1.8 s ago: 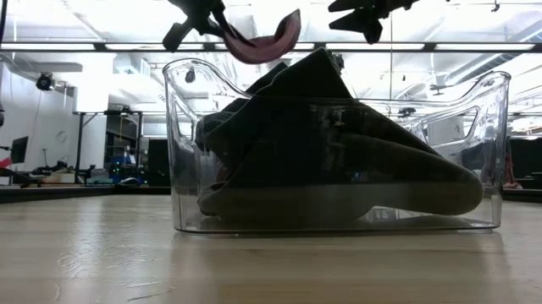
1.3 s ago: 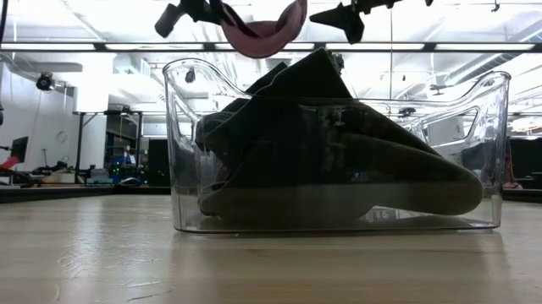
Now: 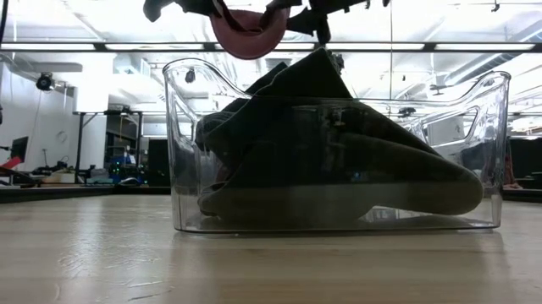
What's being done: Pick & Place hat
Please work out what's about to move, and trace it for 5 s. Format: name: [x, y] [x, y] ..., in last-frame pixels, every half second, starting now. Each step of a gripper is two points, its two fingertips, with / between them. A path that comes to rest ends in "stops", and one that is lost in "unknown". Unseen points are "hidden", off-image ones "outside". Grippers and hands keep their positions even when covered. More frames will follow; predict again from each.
pink fabric hat: [251, 28] [252, 30] [261, 31] [274, 29] [280, 38] [277, 63] [275, 78] hidden hidden hidden hidden
robot's left gripper: [217, 12]/[217, 12] [217, 8]/[218, 8] [223, 12]/[227, 9] [204, 21]/[207, 18] [178, 44]/[181, 42] [167, 71]/[171, 70] [166, 67]/[169, 67] [172, 48]/[174, 47] [169, 58]/[172, 56] stops
robot's right gripper: [266, 5]/[275, 23] [271, 22]/[276, 29] [279, 29]/[279, 29] [310, 34]/[310, 34] [301, 42]/[301, 42] [312, 69]/[312, 69] [304, 97]/[304, 97] [294, 120]/[294, 120] [299, 119]/[298, 121] [314, 111]/[309, 117] [267, 74]/[266, 75]

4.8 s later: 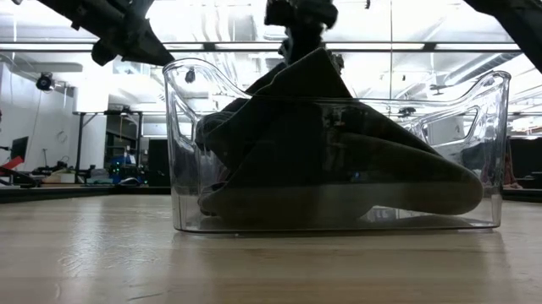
robot's left gripper: [169, 58]/[172, 56] [171, 58]/[173, 56] [171, 60]/[173, 58] [171, 60]/[173, 58] [171, 60]/[173, 58] [168, 57]/[170, 54] [154, 21]/[154, 17] [156, 20]/[154, 15] [144, 31]/[141, 27] [129, 43]/[127, 39] [132, 66]/[129, 62]
robot's right gripper: [291, 78]/[288, 83] [256, 101]/[256, 101] [261, 127]/[261, 127] [268, 144]/[268, 144] [262, 124]/[262, 124] [282, 24]/[282, 24] outside [401, 1]/[401, 1] [423, 13]/[423, 13] [439, 15]/[439, 15] [426, 64]/[426, 64]

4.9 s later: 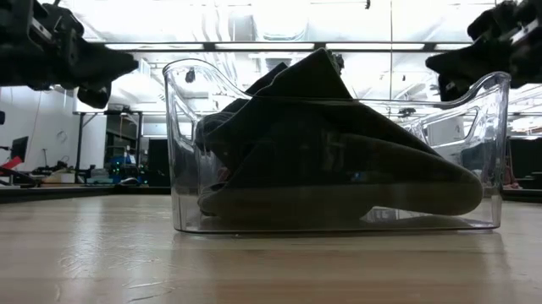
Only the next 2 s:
robot's left gripper: [132, 64]/[129, 60] [132, 73]/[129, 69] stops
robot's right gripper: [427, 60]/[427, 60] [412, 90]/[412, 90] [419, 81]/[419, 81] stops

